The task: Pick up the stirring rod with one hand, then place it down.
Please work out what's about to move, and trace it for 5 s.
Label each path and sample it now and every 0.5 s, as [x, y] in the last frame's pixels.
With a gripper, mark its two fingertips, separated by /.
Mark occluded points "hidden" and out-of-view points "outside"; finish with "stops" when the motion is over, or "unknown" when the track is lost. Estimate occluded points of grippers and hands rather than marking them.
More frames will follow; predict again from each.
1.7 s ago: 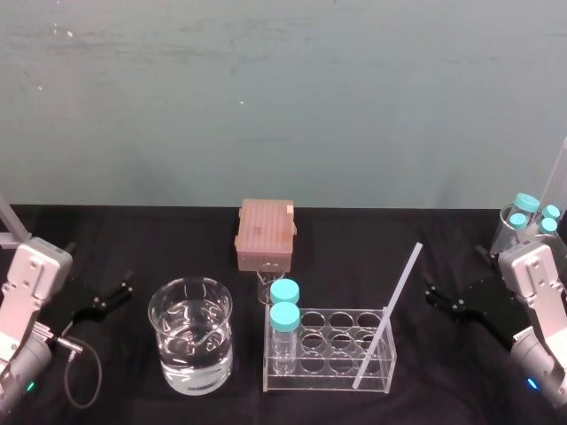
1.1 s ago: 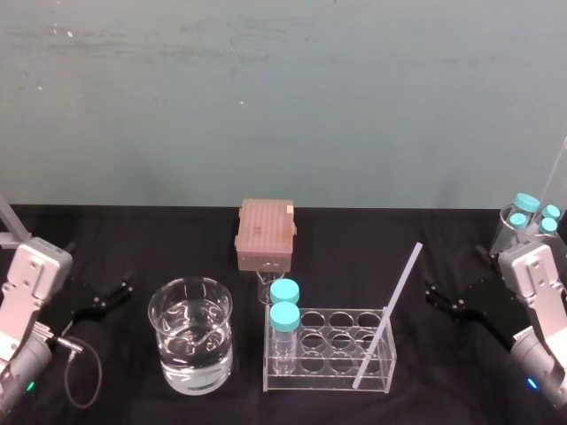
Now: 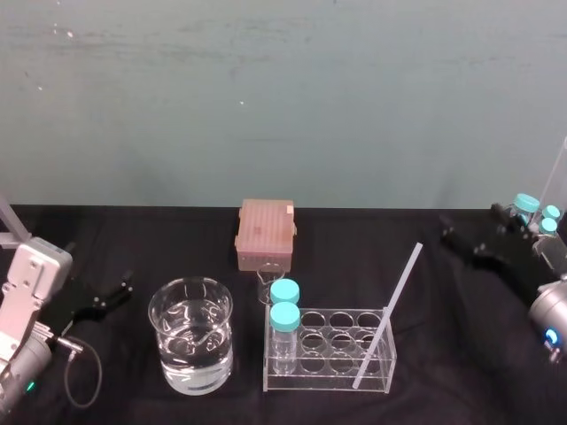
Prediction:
translucent white stirring rod: [387, 315] [387, 315] [387, 315] [387, 315] [387, 315] [387, 315] [387, 315] [387, 315] [389, 306] [395, 270] [400, 226]
robot's right gripper: [443, 213]/[491, 204] [433, 217]/[457, 221] [411, 257]/[431, 260] [388, 272]/[410, 273] [381, 275]/[403, 275] [381, 274]/[402, 274] [385, 273]/[397, 274] [394, 275]/[396, 275] [396, 266]/[398, 266] [395, 235]/[397, 233] [401, 185]/[403, 183]

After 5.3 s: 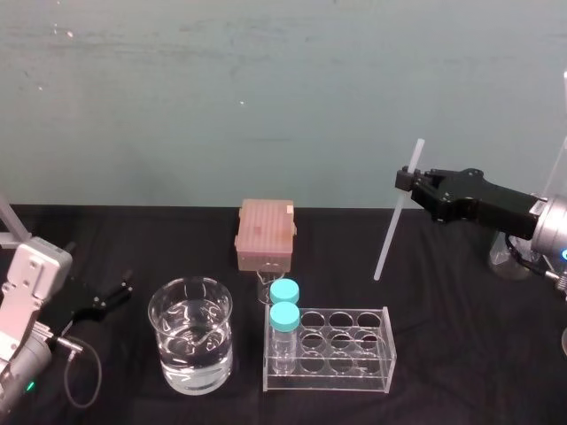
robot's right gripper: [397, 175]/[400, 173] [395, 169]/[398, 167] [392, 169]/[396, 167] [392, 168]/[396, 166] [392, 168]/[395, 166] [392, 168]/[395, 166] [392, 168]/[395, 166] [392, 168]/[395, 166] [392, 168]/[395, 166] [392, 168]/[395, 166] [393, 162]/[396, 160]

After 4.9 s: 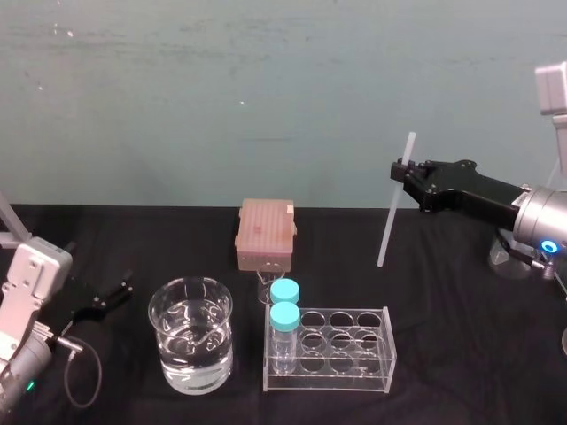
translucent white stirring rod: [396, 199] [400, 219] [397, 240] [391, 258] [385, 276] [381, 291] [374, 302] [370, 308] [370, 310] [367, 312] [360, 315]
robot's right gripper: [392, 166]/[396, 164] [398, 165]/[401, 163] [390, 212]/[392, 209] [384, 223]/[386, 220] [378, 244]/[380, 240] [372, 262]/[374, 259] [364, 273]/[367, 270] [360, 279]/[363, 276] [358, 282]/[361, 279] [356, 284]/[361, 277] [347, 291]/[364, 269]

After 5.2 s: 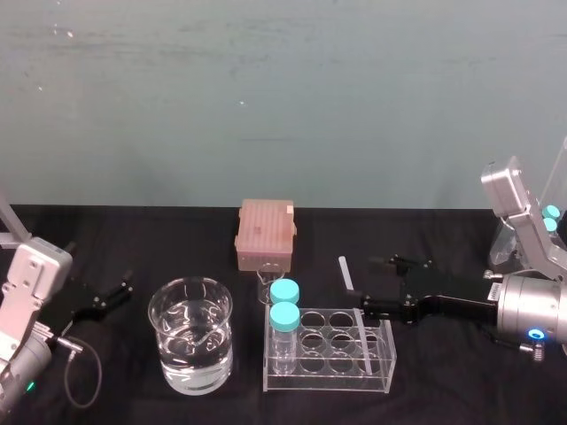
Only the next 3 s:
robot's right gripper: [345, 294]/[366, 266] [345, 285]/[369, 253] [375, 151]/[412, 130] [402, 145]/[451, 133] [409, 176]/[458, 167] stops

